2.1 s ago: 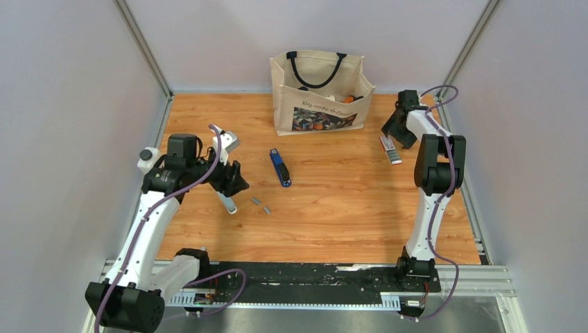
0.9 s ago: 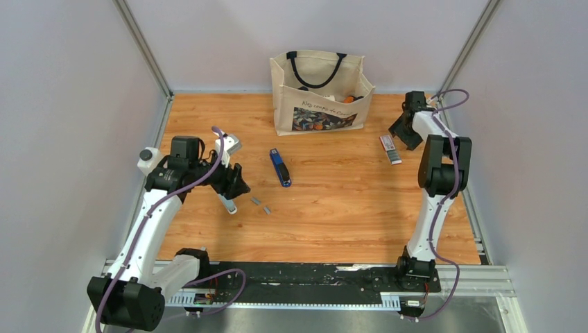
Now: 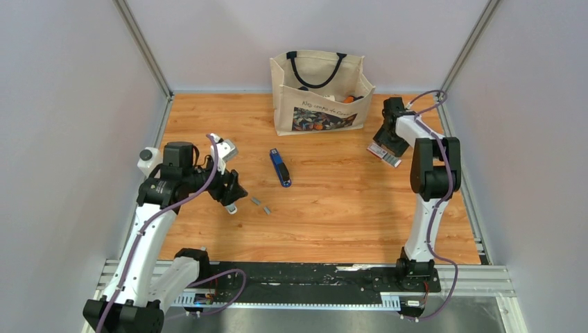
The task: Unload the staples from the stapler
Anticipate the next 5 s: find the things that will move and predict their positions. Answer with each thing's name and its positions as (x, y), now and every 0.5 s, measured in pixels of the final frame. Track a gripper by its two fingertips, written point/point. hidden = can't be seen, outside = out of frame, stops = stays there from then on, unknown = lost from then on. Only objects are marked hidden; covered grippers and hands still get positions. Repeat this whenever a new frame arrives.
white and red staple box with open tray: (384, 155) (372, 174) (358, 189) (347, 201) (344, 203) (344, 203) (344, 203) (342, 204) (334, 206) (325, 208) (315, 211)
robot's right gripper: (382, 146)/(396, 155) (369, 165)/(384, 174) (354, 180)/(369, 189) (338, 190)/(354, 200) (353, 182)/(371, 196) (355, 197)/(373, 212) (350, 193)/(368, 208) (342, 195)/(361, 209) (334, 197)/(354, 209) (324, 200)/(345, 210) (313, 202)/(335, 208)

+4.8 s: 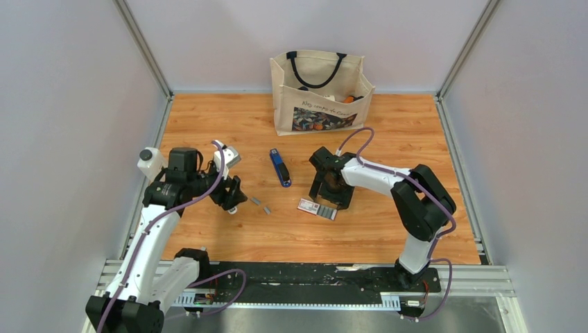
small silver staple strip: (255, 201) (255, 201) (255, 201) hidden hidden hidden hidden hidden hidden (281, 154) (286, 143)
robot's left gripper: (236, 184)/(247, 197) (234, 183)/(245, 195) (237, 183)/(248, 196) (251, 180)/(251, 199) (259, 193)/(253, 210) (262, 193)/(255, 208) (262, 195)/(256, 208) (259, 200)/(257, 204) (262, 197)/(261, 199) (281, 155)/(281, 157) (291, 137)/(291, 138)
robot's right gripper: (316, 201)/(337, 209) (311, 203)/(333, 207) (318, 188)/(341, 192) (324, 191)/(345, 193) (325, 192)/(345, 194) (325, 191)/(344, 193) (325, 190)/(344, 192) (325, 190)/(344, 192) (325, 189)/(343, 190) (319, 164)/(339, 161) (299, 158)/(308, 147)

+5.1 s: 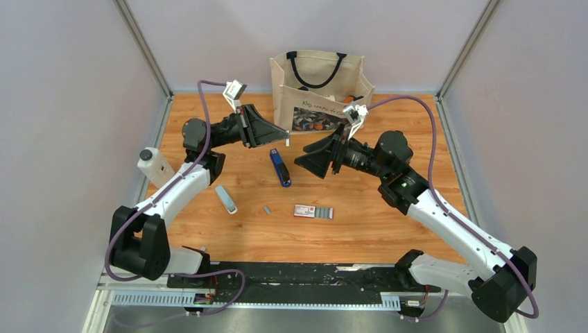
small silver staple strip: (288, 141) (284, 147) (283, 147) (282, 147) (288, 151) (306, 159) (337, 173) (342, 190) (341, 193) stops
robot's left gripper: (289, 133)/(289, 133) (285, 140)/(284, 140) (285, 141)/(284, 142) (284, 142)/(284, 142) (286, 142)/(281, 146) (288, 139)/(291, 145) (299, 189)/(302, 195) (307, 195)/(308, 197) (305, 199)/(306, 201) (304, 200)/(305, 201) (302, 208)/(303, 209)
robot's right gripper: (295, 159)/(303, 148) (288, 156)/(294, 147) (281, 154)/(286, 147) (282, 149)/(283, 147) (282, 148)/(283, 147) (311, 163)/(312, 162) (338, 179)/(340, 179) (341, 194)/(343, 194) (340, 197)/(342, 197) stops

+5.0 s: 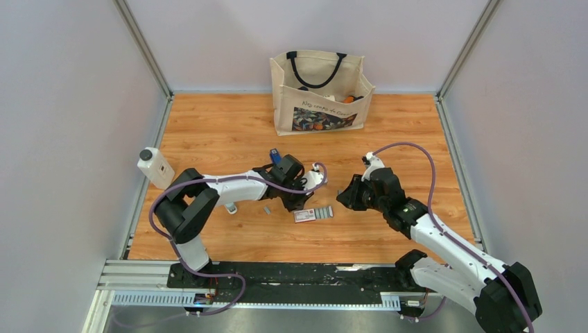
robot's left gripper: (303, 207)/(303, 208) (298, 195)/(304, 208) (274, 166)/(282, 181) (258, 180)/(267, 193) stops
robot's right gripper: (338, 198)/(340, 198) (333, 206)/(335, 206) (321, 220)/(323, 219) (319, 219)/(321, 218) (319, 218)/(321, 217) (318, 217)/(320, 216) (317, 218)/(321, 216) (317, 215)/(323, 212) (324, 220)/(324, 220) stops

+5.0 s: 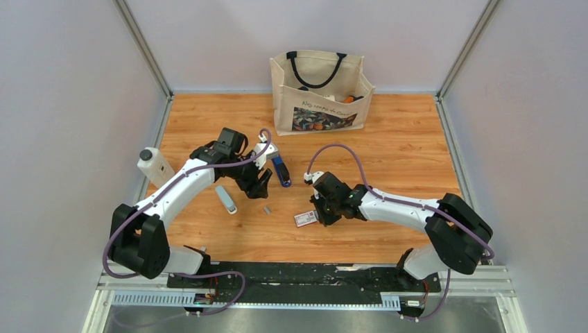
small silver staple strip: (267, 210) (267, 210) (267, 210) (267, 210) hidden hidden hidden hidden hidden (291, 154) (300, 151)
robot's left gripper: (259, 183)/(268, 196) (259, 184)/(267, 196) (258, 185)/(267, 198) (258, 185)/(267, 199) (263, 192)/(265, 213) (272, 200)/(263, 219) (274, 204)/(267, 216) (272, 210)/(270, 213) (283, 193)/(282, 194) (296, 147)/(296, 148) (302, 142)/(302, 142)
robot's right gripper: (320, 221)/(320, 221) (320, 221)/(320, 221) (318, 219)/(318, 219) (317, 211)/(322, 208) (329, 207)/(343, 205) (332, 203)/(345, 202) (333, 203)/(344, 201) (334, 203)/(343, 202) (332, 200)/(342, 198) (315, 173)/(326, 167) (306, 165)/(313, 160)

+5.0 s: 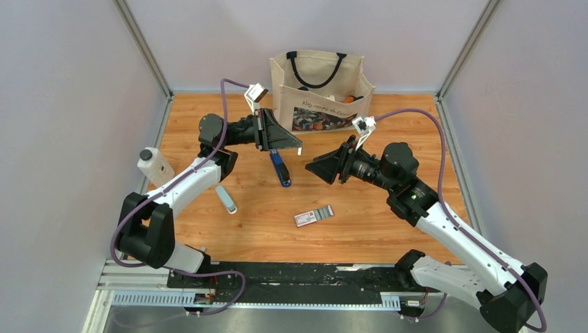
robot's right gripper: (306, 165)/(313, 160) (301, 157)/(307, 152) (298, 154)/(302, 150) (298, 153)/(300, 151) (298, 154)/(300, 153) (298, 155)/(300, 154) (298, 154)/(300, 152) (298, 156)/(300, 155) (297, 156)/(300, 154) stops

